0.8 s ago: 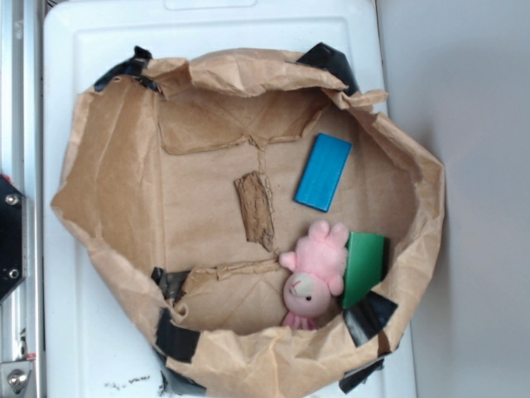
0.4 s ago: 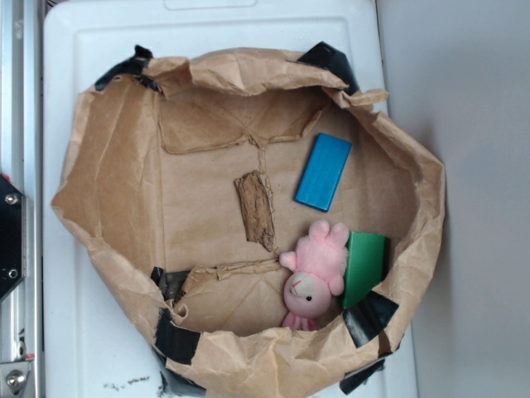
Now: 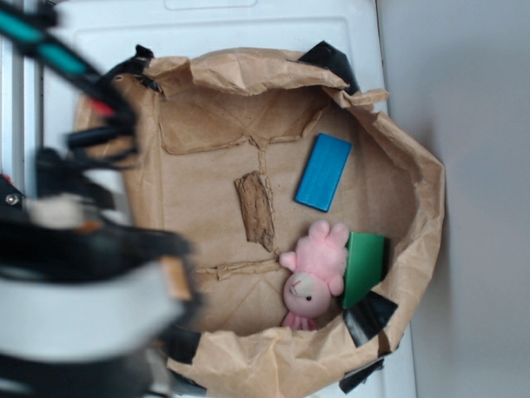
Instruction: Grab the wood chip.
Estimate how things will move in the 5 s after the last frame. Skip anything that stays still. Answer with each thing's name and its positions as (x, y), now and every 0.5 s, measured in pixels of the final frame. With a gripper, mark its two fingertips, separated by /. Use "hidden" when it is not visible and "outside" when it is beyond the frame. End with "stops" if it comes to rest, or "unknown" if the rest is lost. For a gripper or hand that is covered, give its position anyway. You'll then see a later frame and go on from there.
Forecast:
brown wood chip: (256, 211) hidden hidden (256, 211) (256, 211) (255, 210) (251, 209) (247, 207) (243, 206) hidden hidden
black robot gripper: (87, 261)/(149, 319) (185, 234)/(255, 288) (253, 174)/(319, 228) (248, 153)/(312, 207) (245, 149)/(310, 203) (230, 159)/(295, 206) (223, 168)/(278, 209) (215, 177)/(261, 211) (207, 186)/(244, 214) (259, 193)/(308, 228) (292, 198)/(343, 231)

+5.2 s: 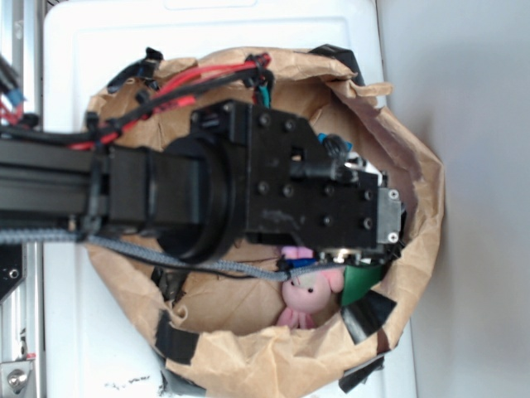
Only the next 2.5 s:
black robot gripper: (294, 199)/(344, 232) (271, 175)/(327, 211) (242, 171)/(298, 209) (221, 176)/(274, 212) (211, 182)/(258, 216) (215, 190)/(246, 220)

